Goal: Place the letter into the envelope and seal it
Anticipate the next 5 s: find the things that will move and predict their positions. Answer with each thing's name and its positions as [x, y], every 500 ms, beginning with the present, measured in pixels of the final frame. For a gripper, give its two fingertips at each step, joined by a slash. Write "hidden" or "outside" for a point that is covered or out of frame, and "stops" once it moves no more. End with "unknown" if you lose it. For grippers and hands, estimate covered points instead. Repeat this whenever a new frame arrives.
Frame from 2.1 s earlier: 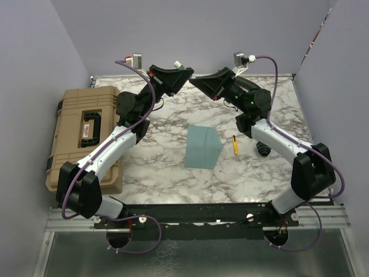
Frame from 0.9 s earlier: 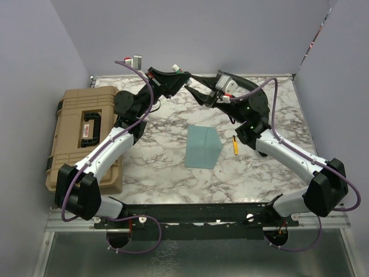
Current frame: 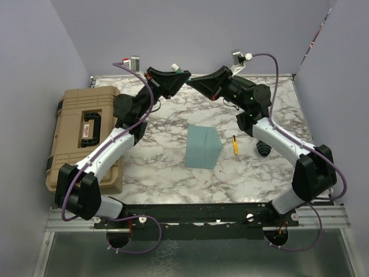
green and white glue stick: [182, 74] [181, 74] [182, 74] [182, 74] [182, 74] [182, 75] [183, 78] [187, 83] [185, 87] [185, 83] [188, 79]
robot's left gripper: [189, 72]/[189, 72] [188, 73]/[189, 73] [192, 71]/[192, 70] [191, 72]/[190, 71] [190, 73]/[189, 72] [189, 73]/[189, 72] [184, 78]/[180, 72] [177, 80]/[176, 76] [180, 83]/[179, 81] [180, 80]/[179, 79] [182, 74]/[182, 73]
robot's right gripper: [189, 80]/[189, 80] [197, 78]/[198, 71] [191, 85]/[202, 67] [187, 80]/[192, 73] [187, 80]/[194, 70] [188, 78]/[188, 77] [189, 85]/[190, 84] [193, 87]/[194, 86] [191, 91]/[191, 90] [186, 91]/[190, 79] [183, 84]/[187, 71]

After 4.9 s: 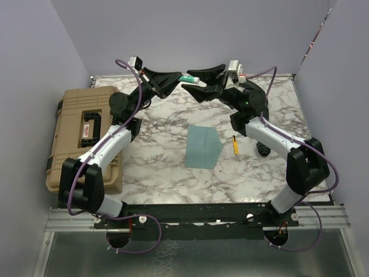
robot's left gripper: [182, 73]/[181, 73] [183, 75]/[183, 74] [184, 75]/[183, 74] [184, 76]/[183, 75] [185, 77]/[184, 76] [187, 84]/[183, 75] [176, 102]/[180, 94] [194, 144]/[194, 144] [195, 157]/[195, 157] stops
robot's right gripper: [183, 84]/[187, 72] [183, 82]/[186, 73] [180, 83]/[182, 76] [180, 83]/[182, 76] [181, 83]/[183, 78] [184, 85]/[186, 81] [197, 99]/[199, 97] [206, 138]/[209, 137] [201, 145]/[204, 144] [202, 146]/[205, 145] [198, 140]/[201, 139]

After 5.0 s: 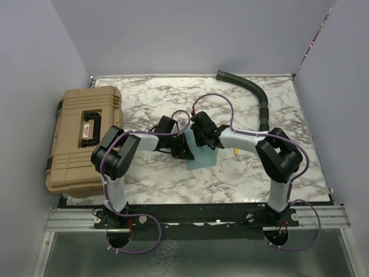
teal envelope: [201, 148] [199, 147] [198, 146] [197, 145] [198, 144] [196, 143] [195, 143] [195, 142] stops
robot's left gripper: [193, 158]/[193, 158] [191, 156]/[191, 156] [191, 156]/[191, 156] [190, 155]/[190, 155] [190, 154]/[190, 154] stops
robot's right gripper: [198, 140]/[201, 139] [197, 147]/[200, 146] [196, 146]/[199, 145] [195, 142]/[198, 140] [199, 149]/[202, 148] [196, 138]/[199, 137] [193, 136]/[196, 135] [196, 143]/[199, 142] [188, 135]/[191, 134] [192, 143]/[195, 141] [184, 136]/[187, 134]

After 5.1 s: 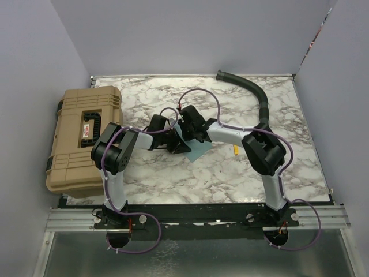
teal envelope: [193, 140] [193, 140] [193, 139] [192, 139] [190, 137] [186, 135] [183, 134] stops
robot's left gripper: [189, 152]/[189, 152] [189, 152]/[189, 152] [189, 152]/[189, 152] [189, 151]/[189, 151] [189, 149]/[189, 149] [182, 144]/[188, 140] [178, 143]/[188, 139] [177, 138]/[187, 134] [174, 137]/[184, 133] [172, 133]/[174, 132] [169, 134]/[170, 134]
robot's right gripper: [184, 137]/[187, 135] [189, 140]/[192, 138] [190, 139]/[193, 138] [188, 135]/[190, 134] [206, 122]/[208, 122] [221, 130]/[223, 132] [217, 136]/[218, 138] [215, 142]/[217, 146] [218, 143]/[224, 152] [220, 131]/[224, 135] [208, 116]/[210, 117]

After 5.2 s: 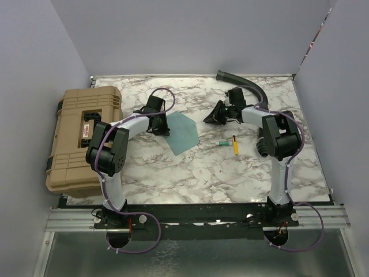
teal envelope: [182, 133] [181, 133] [182, 133] [183, 133] [185, 133] [190, 133] [193, 138] stops
robot's left gripper: [169, 134]/[169, 134] [170, 134]/[170, 134] [173, 134]/[173, 134] [174, 133]/[174, 133] [180, 121]/[180, 121] [184, 121]/[184, 121] [190, 124]/[190, 124] stops
robot's right gripper: [204, 121]/[205, 122] [192, 124]/[192, 125] [187, 125]/[188, 126] [186, 131]/[187, 131] [189, 130]/[192, 129] [194, 132]/[196, 130] [198, 138]/[200, 136] [199, 139]/[201, 138] [193, 129]/[194, 129] [192, 133]/[193, 132] [192, 136]/[193, 136]

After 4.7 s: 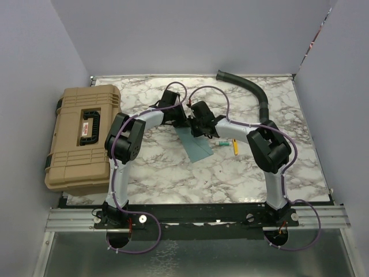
robot's right gripper: [192, 134]/[193, 134] [192, 137]/[193, 136] [193, 141]/[194, 140] [195, 144]/[196, 143] [204, 148]/[205, 147] [193, 132]/[194, 132] [193, 131]/[194, 130] [191, 133]/[193, 133] [190, 137]/[193, 136] [190, 139]/[193, 137] [192, 142]/[195, 140]

